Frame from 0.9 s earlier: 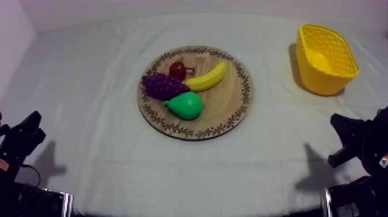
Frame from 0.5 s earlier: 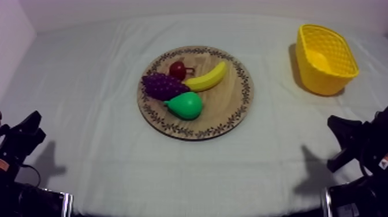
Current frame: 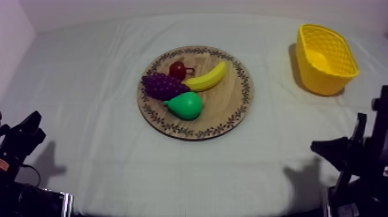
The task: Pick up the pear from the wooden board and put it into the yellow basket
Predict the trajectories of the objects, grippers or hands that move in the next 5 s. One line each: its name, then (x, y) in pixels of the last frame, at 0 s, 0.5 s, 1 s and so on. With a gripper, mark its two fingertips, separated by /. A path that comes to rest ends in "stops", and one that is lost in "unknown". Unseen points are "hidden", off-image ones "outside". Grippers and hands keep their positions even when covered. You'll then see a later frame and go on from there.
green toy pear: (185, 105) (185, 105) (185, 105) (185, 105) (185, 105) (185, 105) (185, 105) (185, 105) (185, 105) (189, 78) (193, 50)
right gripper: (311, 149)/(313, 143) (294, 118)/(294, 112) (276, 87)/(275, 81) (252, 77)/(246, 71) (226, 72)/(214, 66) (200, 67)/(181, 61) (196, 85)/(182, 73) (193, 103)/(183, 84) (189, 121)/(184, 95) (193, 95)/(189, 70) (197, 69)/(193, 45)

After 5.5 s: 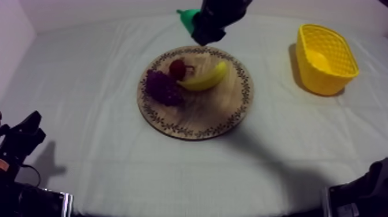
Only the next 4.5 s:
green toy pear: (198, 22) (267, 4) (321, 5) (331, 33) (326, 59) (323, 62) stops
right gripper: (201, 44)/(197, 20) outside (323, 11)/(339, 7) (324, 36)/(340, 36) (320, 55)/(342, 54) (322, 39)/(334, 39) (333, 18)/(337, 22) (355, 23)/(358, 22) (355, 80)/(357, 74) (350, 110)/(354, 105)

